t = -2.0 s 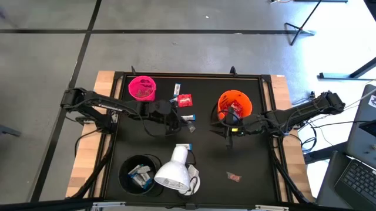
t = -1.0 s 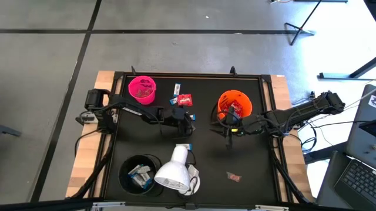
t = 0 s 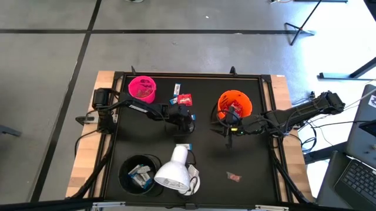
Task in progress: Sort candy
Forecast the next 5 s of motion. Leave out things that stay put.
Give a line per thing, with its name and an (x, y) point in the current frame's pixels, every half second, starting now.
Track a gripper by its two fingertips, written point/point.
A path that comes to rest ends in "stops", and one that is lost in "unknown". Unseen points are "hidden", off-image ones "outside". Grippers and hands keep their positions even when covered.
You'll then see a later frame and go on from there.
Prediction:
clear-wrapped pink candy: hidden (193, 126) (188, 115) (178, 101) (166, 90) (154, 80) (154, 77) (152, 79) (148, 81) (146, 86) hidden
left gripper: (192, 125)/(190, 128) (193, 125)/(191, 127) (187, 113)/(185, 116) (176, 100)/(174, 102) (164, 90)/(163, 92) (152, 80)/(152, 82) (151, 77)/(152, 80) (149, 79)/(149, 81) (144, 80)/(147, 84) (144, 82)/(148, 92) (156, 96)/(156, 107)

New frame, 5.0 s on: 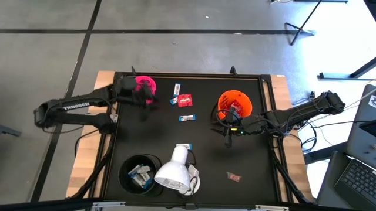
white and blue candy bar: (184, 147) (184, 147) (184, 147) (184, 147) (184, 147) (184, 147) (183, 142) (158, 136) (142, 162) (136, 177) (139, 181)
left gripper: (156, 96)/(156, 107) (170, 129)/(165, 139) (179, 141)/(172, 149) (180, 143)/(175, 150) (180, 144)/(177, 149) (179, 145)/(178, 148) (179, 141)/(177, 144) (152, 134)/(151, 137) (137, 158)/(135, 160) (135, 171)/(129, 175) (144, 165)/(136, 173)
right gripper: (210, 130)/(210, 123) (210, 130)/(210, 123) (210, 130)/(210, 123) (208, 131)/(209, 124) (208, 131)/(209, 124) (207, 131)/(209, 124) (207, 131)/(209, 124) (207, 131)/(209, 124) (207, 131)/(209, 124) (207, 131)/(208, 125) (211, 143)/(212, 136)

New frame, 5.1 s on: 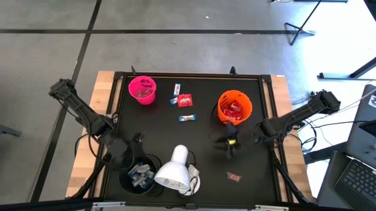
left gripper: (146, 162)/(139, 171) (155, 126)/(153, 135) (159, 123)/(157, 130) (159, 123)/(158, 131) (159, 124)/(158, 131) (160, 124)/(159, 131) (161, 127)/(160, 134) (163, 129)/(161, 137) stops
right gripper: (213, 148)/(214, 141) (229, 172)/(227, 164) (232, 178)/(231, 170) (232, 179)/(231, 171) (232, 179)/(231, 172) (232, 180)/(231, 172) (232, 179)/(231, 173) (232, 178)/(231, 174) stops

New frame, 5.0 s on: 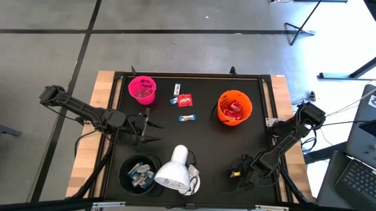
clear-wrapped pink candy: hidden hidden hidden (197, 129) (190, 122) (185, 113) (182, 111) (181, 111) (181, 112) (181, 113) hidden
left gripper: (164, 128)/(163, 139) (166, 124)/(165, 135) (168, 121)/(168, 131) (172, 118)/(172, 128) (177, 117)/(177, 127) (180, 116)/(180, 126) (183, 112)/(183, 121) (182, 109)/(183, 117) (179, 103)/(182, 110) (180, 105)/(182, 112) (182, 112)/(183, 115)
right gripper: (230, 176)/(229, 174) (219, 160)/(219, 158) (208, 144)/(208, 142) (198, 132)/(199, 130) (191, 125)/(192, 123) (186, 116)/(187, 114) (183, 114)/(184, 113) stops

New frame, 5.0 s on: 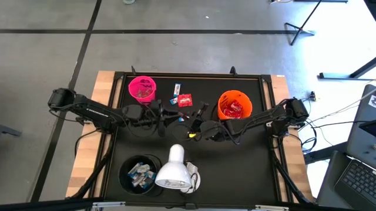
clear-wrapped pink candy: hidden hidden hidden (193, 124) (193, 124) hidden hidden hidden (188, 119) (183, 109) (182, 108)
left gripper: (182, 112)/(183, 115) (182, 114)/(182, 116) (174, 105)/(175, 107) (174, 111)/(174, 112) (174, 111)/(174, 115) (175, 110)/(175, 116) (175, 110)/(175, 116) (175, 110)/(175, 117) (176, 111)/(177, 118) (179, 110)/(179, 116) (179, 104)/(180, 111)
right gripper: (182, 116)/(183, 114) (182, 118)/(184, 117) (189, 123)/(190, 121) (193, 125)/(194, 122) (194, 125)/(195, 123) (196, 125)/(196, 123) (197, 126)/(197, 123) (195, 126)/(195, 124) (189, 121)/(190, 119) (184, 112)/(186, 110) (183, 111)/(184, 109)

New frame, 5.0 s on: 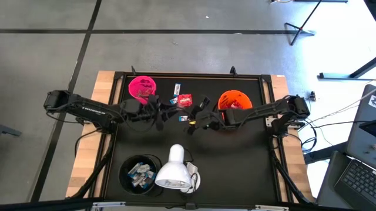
clear-wrapped pink candy: (182, 108) (181, 108) (180, 108) (180, 108) (180, 108) (173, 102) (158, 92) (150, 88) (149, 88) stops
left gripper: (179, 104)/(180, 111) (180, 103)/(182, 110) (181, 104)/(182, 110) (181, 107)/(181, 109) (179, 105)/(180, 107) (171, 98)/(171, 100) (156, 87)/(156, 89) (148, 83)/(149, 86) (145, 83)/(148, 89) (143, 83)/(146, 92) (143, 83)/(146, 94)
right gripper: (183, 111)/(184, 109) (182, 111)/(184, 109) (182, 111)/(183, 110) (181, 113)/(185, 109) (185, 117)/(191, 110) (194, 123)/(199, 115) (200, 133)/(206, 125) (204, 139)/(209, 130) (206, 142)/(210, 133) (207, 145)/(210, 135) (207, 145)/(210, 135)

